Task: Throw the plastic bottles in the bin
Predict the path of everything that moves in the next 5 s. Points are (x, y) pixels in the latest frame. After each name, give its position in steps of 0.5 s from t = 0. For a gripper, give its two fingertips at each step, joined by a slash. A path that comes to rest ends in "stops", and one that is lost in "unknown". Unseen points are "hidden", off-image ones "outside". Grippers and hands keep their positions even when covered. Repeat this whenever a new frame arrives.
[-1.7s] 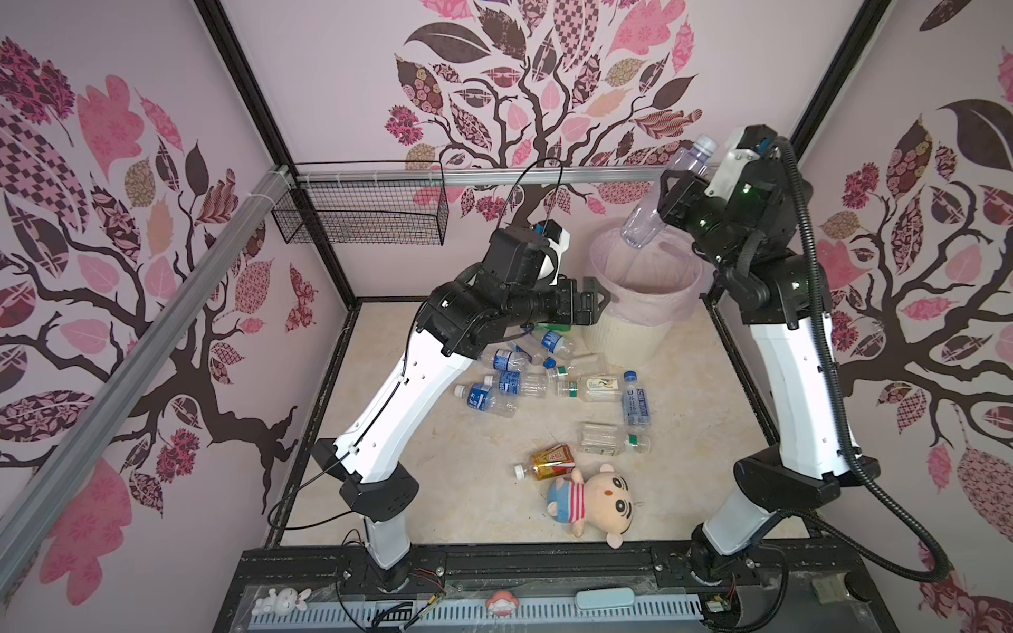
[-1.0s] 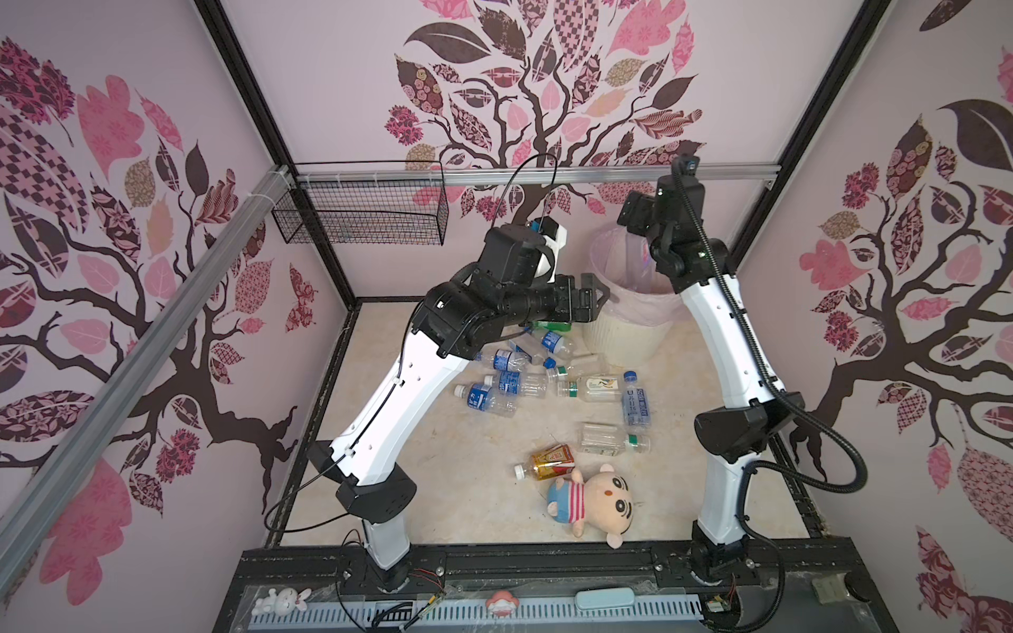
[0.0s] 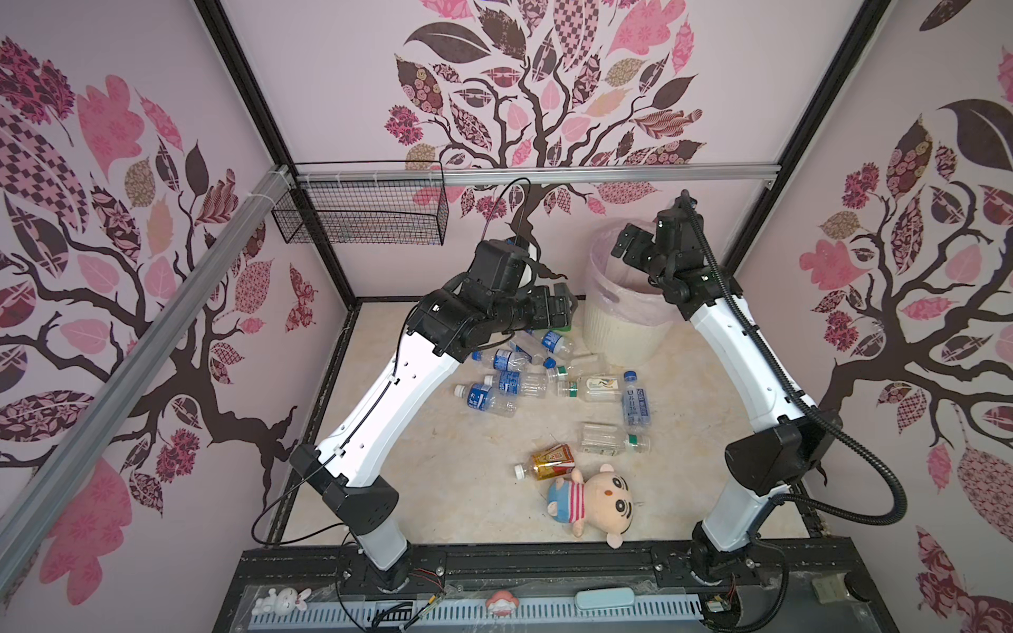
clear bottle with white cap: hidden hidden (459, 334) (459, 334) (459, 334) (459, 334) (458, 335) (455, 327) (471, 331) (484, 335) (494, 337)
robot's left gripper: (531, 308)/(575, 302) (476, 319)/(514, 302) (420, 349)/(441, 316) (430, 352)/(443, 320) (437, 352)/(444, 321) (445, 344)/(449, 322) (446, 344)/(448, 326) (441, 338)/(443, 320) (455, 335)/(459, 315) (463, 345)/(467, 323) (486, 344)/(490, 321)
robot's right gripper: (622, 234)/(660, 251) (593, 248)/(627, 262) (531, 273)/(567, 271) (520, 313)/(556, 304) (521, 317)/(557, 306) (525, 318)/(561, 306) (535, 327)/(572, 318) (545, 321)/(582, 316) (535, 323)/(568, 323) (522, 329)/(550, 337) (512, 334)/(536, 341)

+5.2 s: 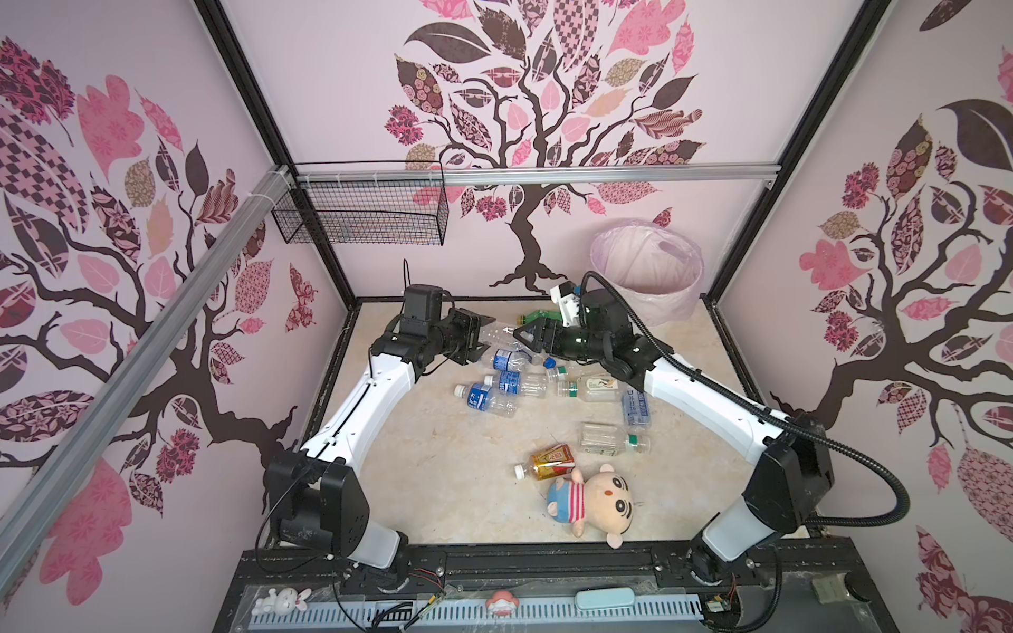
clear bottle with white cap: (497, 337) (497, 332) (508, 325) (554, 280) (633, 197) hidden hidden hidden hidden hidden hidden
robot's left gripper: (490, 343)/(494, 320) (488, 341)/(491, 318) (488, 344)/(493, 310) (481, 317)/(493, 276) (507, 286)/(524, 246) (516, 285)/(539, 249) (487, 310)/(516, 279) (438, 357)/(476, 333) (423, 387)/(463, 368) (417, 405)/(454, 383) (446, 412)/(471, 382)
robot's right gripper: (514, 333)/(532, 340) (515, 335)/(523, 338) (521, 335)/(530, 338) (567, 293)/(577, 298) (647, 207)/(660, 213) (656, 232)/(688, 254) (630, 234)/(661, 257) (557, 296)/(596, 301) (544, 411)/(582, 403) stops

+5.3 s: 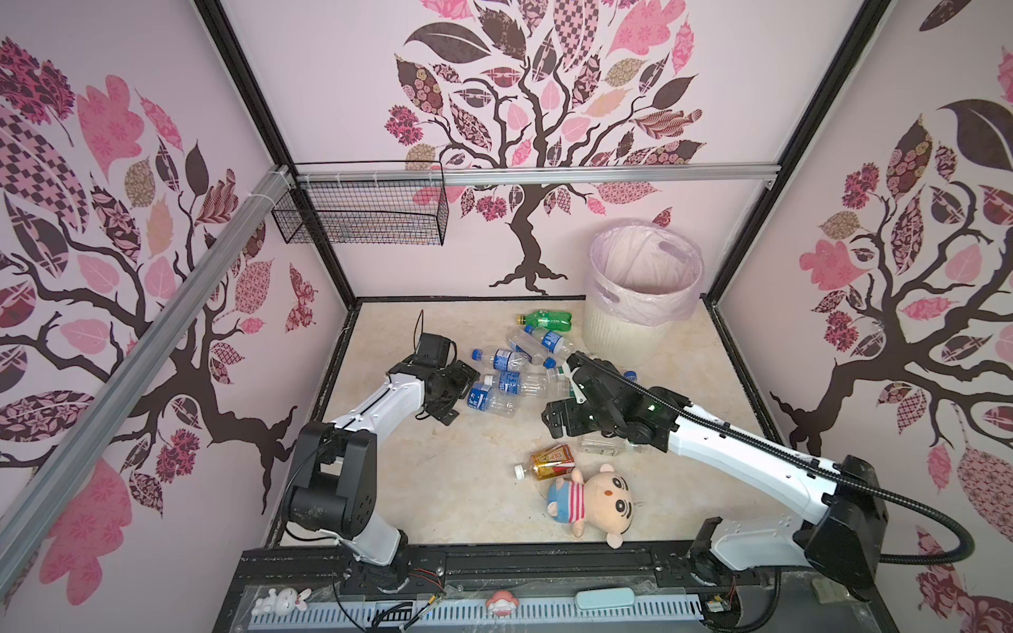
blue-label water bottle: (486, 399) (486, 399) (489, 402) (483, 407) (492, 379) (498, 356) (507, 347) (514, 345) (545, 315) (641, 217) hidden
robot's left gripper: (458, 412)/(478, 380) (469, 413)/(486, 383) (476, 407)/(492, 382) (473, 407)/(487, 389) (474, 375)/(490, 358) (485, 352)/(500, 332) (497, 340)/(512, 320) (499, 343)/(515, 320) (488, 319)/(508, 282) (533, 280)/(559, 248) (563, 285)/(597, 260)
robot's right gripper: (543, 417)/(581, 408) (541, 422)/(578, 411) (543, 420)/(579, 409) (543, 421)/(579, 410) (541, 414)/(578, 403) (517, 355)/(552, 346) (507, 363)/(534, 355) (507, 362)/(526, 357) (536, 347)/(557, 344) (620, 250)/(647, 254) (676, 185)/(711, 192)

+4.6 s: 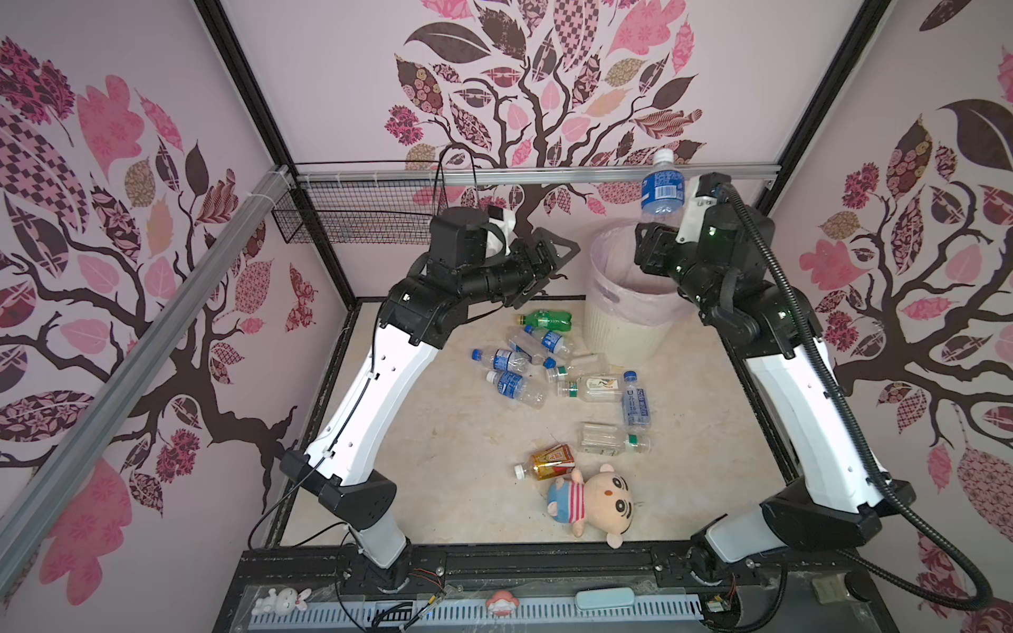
amber tea bottle: (546, 462) (546, 462) (546, 462) (546, 462) (546, 462) (546, 462) (546, 462) (546, 462) (546, 461) (540, 457) (524, 449)
robot's left gripper: (548, 278)/(577, 248) (562, 286)/(596, 262) (536, 295)/(568, 269) (526, 323)/(557, 295) (519, 364)/(548, 335) (515, 420)/(553, 407) (520, 437)/(558, 440) (523, 449)/(560, 459) (519, 457)/(557, 469) (511, 461)/(548, 474) (499, 450)/(536, 456)
robot's right gripper: (638, 227)/(668, 233) (666, 190)/(702, 198) (644, 213)/(690, 227) (644, 225)/(690, 240) (619, 270)/(667, 279) (611, 322)/(657, 328) (602, 362)/(647, 366) (609, 367)/(654, 374) stops

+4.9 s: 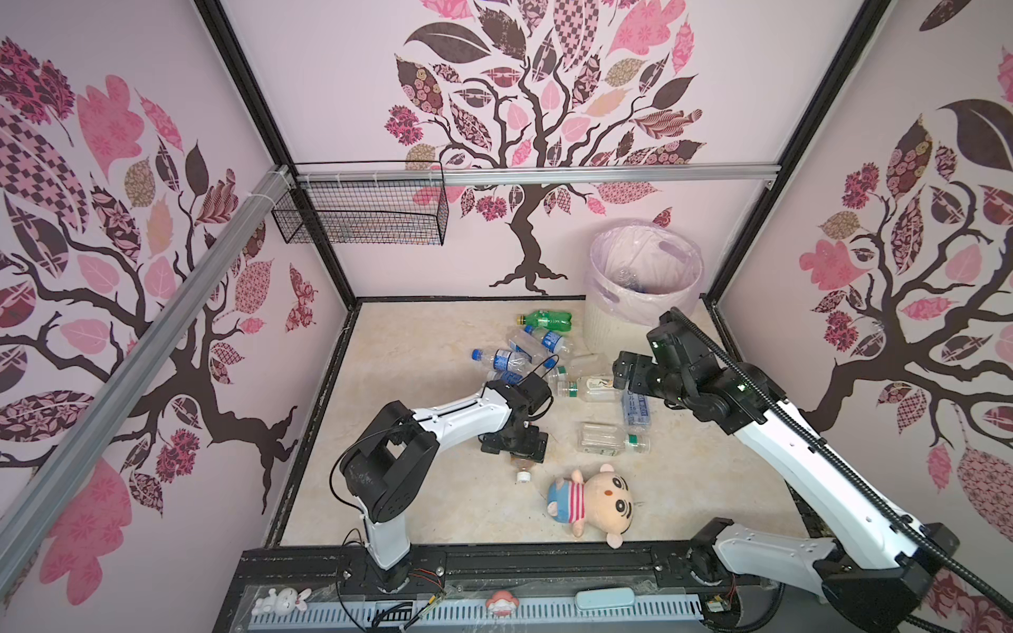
amber tea bottle: (524, 449) (523, 448) (527, 448) (530, 448) (530, 448) (532, 448) (533, 445) (532, 429) (531, 358) (538, 323) (541, 324)
robot's left gripper: (500, 452)/(538, 459) (508, 452)/(535, 455) (524, 419)/(550, 417) (509, 433)/(537, 432) (516, 442)/(542, 452) (519, 440)/(543, 451) (521, 449)/(544, 458) (522, 435)/(543, 437) (521, 364)/(536, 347) (546, 332)/(555, 311) (551, 335)/(560, 313)
robot's right gripper: (615, 365)/(659, 375) (614, 366)/(658, 375) (608, 362)/(650, 372) (606, 359)/(647, 371) (604, 359)/(644, 370) (615, 357)/(653, 372) (614, 359)/(652, 373) (613, 364)/(652, 377) (597, 361)/(632, 372) (570, 343)/(595, 348) (555, 342)/(574, 346)

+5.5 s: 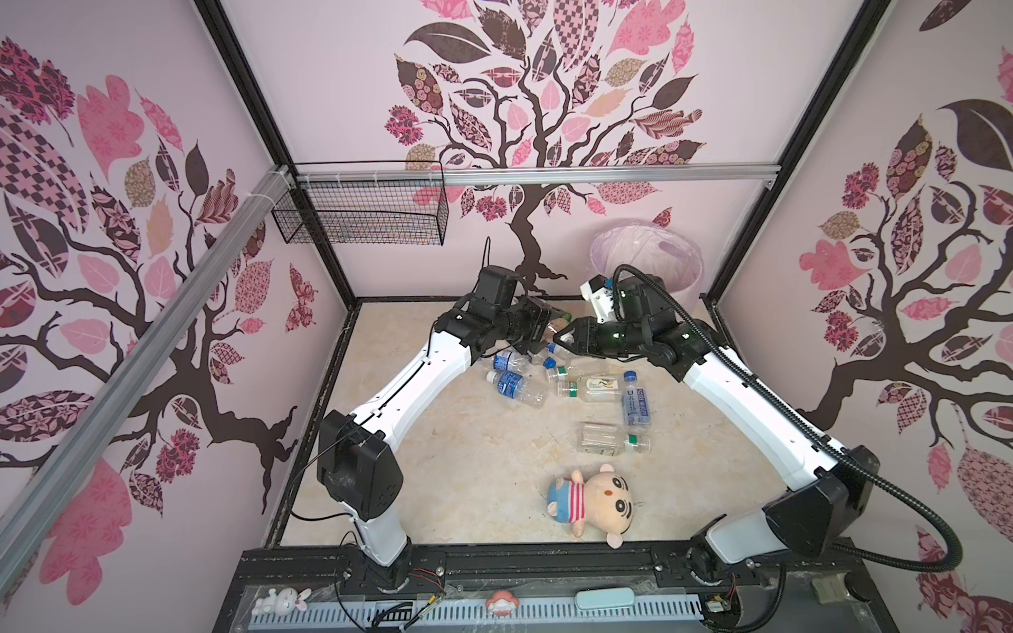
amber tea bottle: (543, 326) (551, 324) (577, 286) (616, 246) (658, 206) hidden hidden hidden hidden hidden hidden
robot's left gripper: (555, 336)/(564, 315) (545, 333)/(559, 301) (530, 304)/(546, 263) (549, 284)/(572, 247) (560, 283)/(587, 249) (547, 291)/(574, 257) (537, 314)/(564, 281) (507, 337)/(532, 304) (499, 381)/(520, 347) (494, 403)/(516, 373) (495, 395)/(516, 366)
robot's right gripper: (555, 338)/(565, 340) (556, 335)/(566, 337) (576, 310)/(587, 313) (652, 210)/(667, 215) (671, 203)/(688, 209) (633, 239)/(677, 254) (634, 244)/(679, 260) (602, 312)/(646, 319) (591, 364)/(634, 362) (568, 387)/(609, 373) (569, 387)/(611, 377)

